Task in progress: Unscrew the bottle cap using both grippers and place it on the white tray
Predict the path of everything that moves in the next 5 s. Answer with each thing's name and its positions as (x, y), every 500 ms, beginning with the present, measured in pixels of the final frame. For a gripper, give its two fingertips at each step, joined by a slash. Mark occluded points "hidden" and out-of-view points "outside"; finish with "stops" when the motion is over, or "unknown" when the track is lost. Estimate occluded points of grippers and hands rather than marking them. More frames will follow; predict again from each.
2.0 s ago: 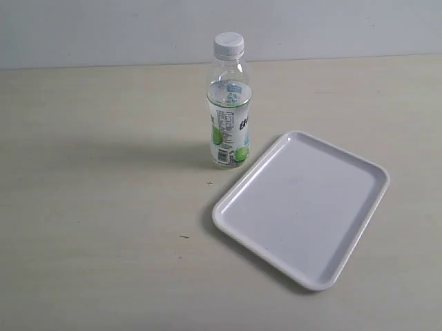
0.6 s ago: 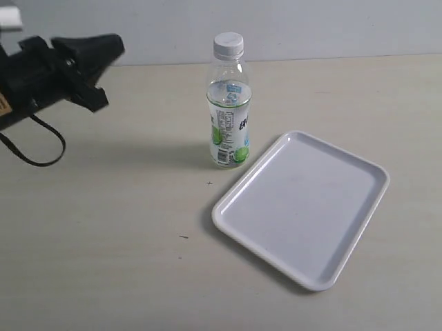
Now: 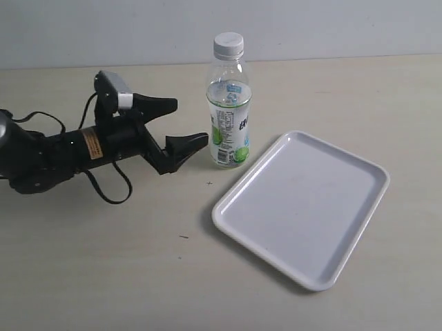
clear plastic bottle with lime label: (229, 108) (229, 108) (230, 108) (231, 108) (233, 108) (234, 108) (235, 109) (235, 109) (235, 110) (237, 113) (238, 113)
white bottle cap: (229, 44) (229, 44) (229, 44) (235, 46) (249, 49) (253, 52) (253, 53) (254, 53) (255, 54) (258, 58) (260, 60)
robot's left gripper: (180, 103)/(209, 137) (216, 106)/(247, 137) (236, 108)/(267, 141) (242, 115)/(260, 135) (236, 114)/(252, 139) (238, 117)/(253, 143) (238, 118)/(253, 144) (238, 118)/(252, 144) (238, 118)/(252, 144) (240, 120)/(252, 148) (240, 120)/(253, 148)
robot's right gripper: outside outside outside outside outside outside outside outside outside (319, 13)/(320, 13) (236, 60)/(272, 50)

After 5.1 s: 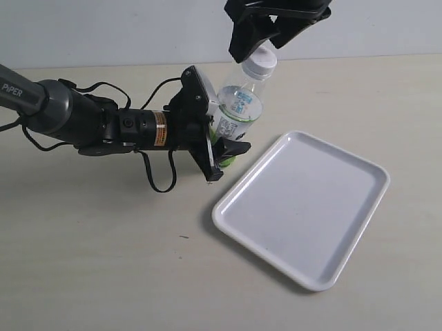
robot's right gripper: (234, 55)/(271, 45) (237, 72)/(272, 60) (241, 78)/(274, 67) (240, 70)/(273, 59) (245, 72)/(272, 64) (246, 72)/(271, 63) (251, 77)/(266, 59) (258, 80)/(260, 55) (264, 78)/(247, 50) (262, 75)/(236, 50) (251, 81)/(222, 38)

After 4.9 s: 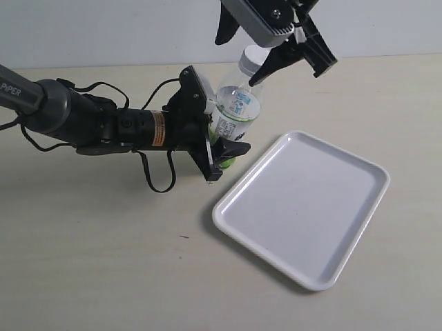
robot's right gripper: (253, 81)/(223, 43) (234, 64)/(252, 32) (240, 54)/(275, 37) (238, 61)/(275, 46) (241, 67)/(269, 55) (243, 67)/(266, 56) (249, 73)/(260, 52) (258, 76)/(248, 48) (261, 73)/(238, 46) (263, 73)/(238, 48) (266, 74)/(237, 46)

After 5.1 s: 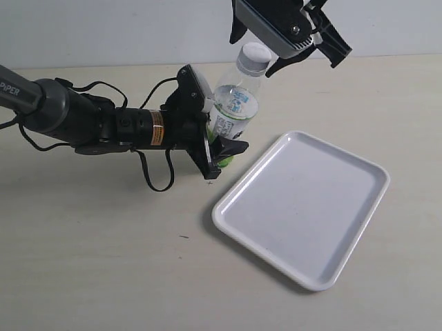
clear plastic bottle with lime label: (234, 111) (234, 111) (234, 111) (234, 111) (234, 111) (233, 110) (232, 108) (231, 108) (231, 105) (214, 100) (212, 105)
white bottle cap: (255, 57) (255, 57) (254, 57) (254, 57) (254, 57) (253, 57) (251, 50) (251, 48) hidden (299, 58) (305, 159)
robot's left gripper: (238, 120)/(251, 148) (238, 120)/(251, 148) (238, 120)/(251, 148) (238, 120)/(251, 148) (238, 120)/(251, 148) (238, 120)/(251, 147) (237, 119)/(250, 146) (236, 119)/(250, 146) (235, 117)/(249, 143) (229, 111)/(243, 135) (228, 118)/(242, 141)
robot's right gripper: (267, 74)/(234, 41) (257, 78)/(232, 34) (226, 69)/(251, 43) (231, 68)/(267, 54) (239, 65)/(263, 56) (245, 68)/(263, 52) (253, 68)/(251, 40) (262, 64)/(240, 38) (266, 8)/outside (295, 86)/(318, 69) (292, 172)/(316, 160)

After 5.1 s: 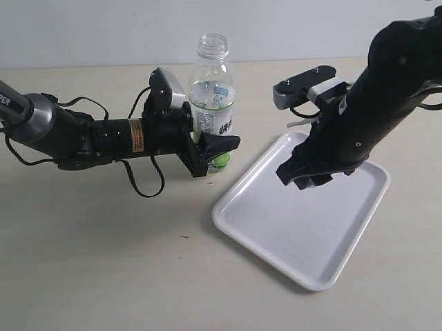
clear plastic bottle with lime label: (212, 105) (212, 105) (212, 106) (212, 108) (211, 110) (208, 110) (210, 114) stops
white bottle cap: (306, 179) (301, 202) stops
robot's left gripper: (228, 117)/(242, 140) (228, 117)/(242, 141) (227, 118)/(241, 142) (226, 120)/(240, 144) (226, 121)/(240, 144) (222, 117)/(243, 147) (205, 132)/(221, 161) (169, 140)/(180, 159) (149, 128)/(149, 128) (73, 94)/(74, 94) (0, 88)/(1, 89)
robot's right gripper: (293, 185)/(317, 173) (290, 210)/(313, 198) (279, 209)/(317, 190) (276, 204)/(314, 184) (276, 204)/(313, 183) (277, 204)/(313, 183) (279, 153)/(319, 131) (282, 146)/(323, 126) (310, 145)/(311, 145) (364, 122)/(365, 122) (394, 122)/(395, 122)

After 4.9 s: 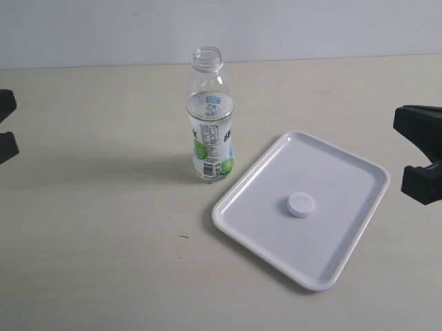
robot's left gripper: (9, 93)/(9, 93) outside outside outside outside outside outside outside stops
robot's right gripper: (393, 122)/(394, 122) (395, 122)/(395, 122) (395, 122)/(395, 122) (395, 122)/(395, 122) (395, 122)/(395, 122) (395, 122)/(395, 122) (395, 122)/(395, 122) (395, 121)/(395, 121) (395, 123)/(395, 123) (407, 109)/(407, 109) outside

